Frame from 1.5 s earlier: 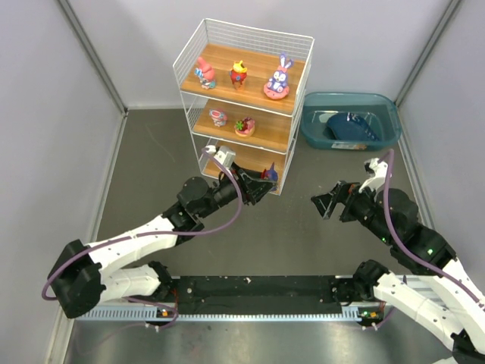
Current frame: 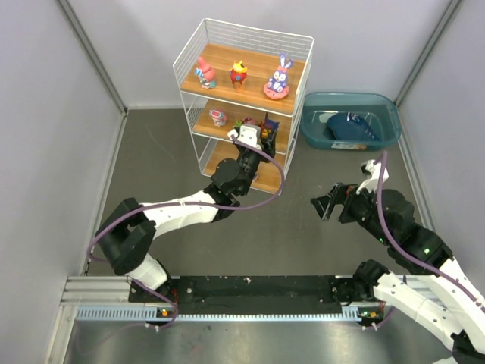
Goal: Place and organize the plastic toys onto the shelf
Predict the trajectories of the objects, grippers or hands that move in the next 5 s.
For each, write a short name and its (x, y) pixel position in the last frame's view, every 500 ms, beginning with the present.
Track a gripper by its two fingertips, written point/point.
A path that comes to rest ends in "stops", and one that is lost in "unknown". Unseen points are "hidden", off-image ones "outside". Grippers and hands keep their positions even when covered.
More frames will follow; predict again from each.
purple figurine with red accessory: (268, 127) (270, 127) (271, 130) (271, 131) (271, 133) stops
robot's left gripper: (261, 126)/(275, 129) (263, 126)/(276, 130) (264, 128)/(278, 132) (264, 130)/(278, 133) (263, 130)/(277, 133) (260, 130)/(277, 134) (259, 130)/(278, 134) (257, 131)/(280, 136) (256, 133)/(280, 138) (254, 137)/(280, 143) (248, 150)/(275, 158)

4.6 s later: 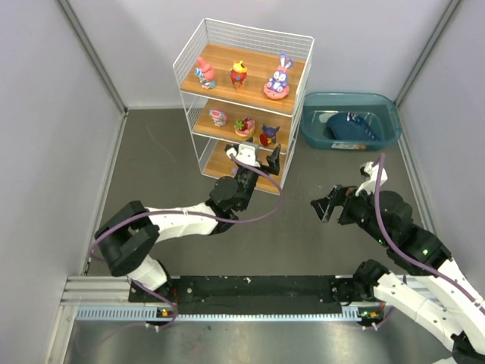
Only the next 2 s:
robot's left gripper: (253, 138)/(279, 145) (241, 158)/(267, 166) (217, 189)/(243, 191) (213, 197)/(238, 197) (209, 201)/(235, 200)

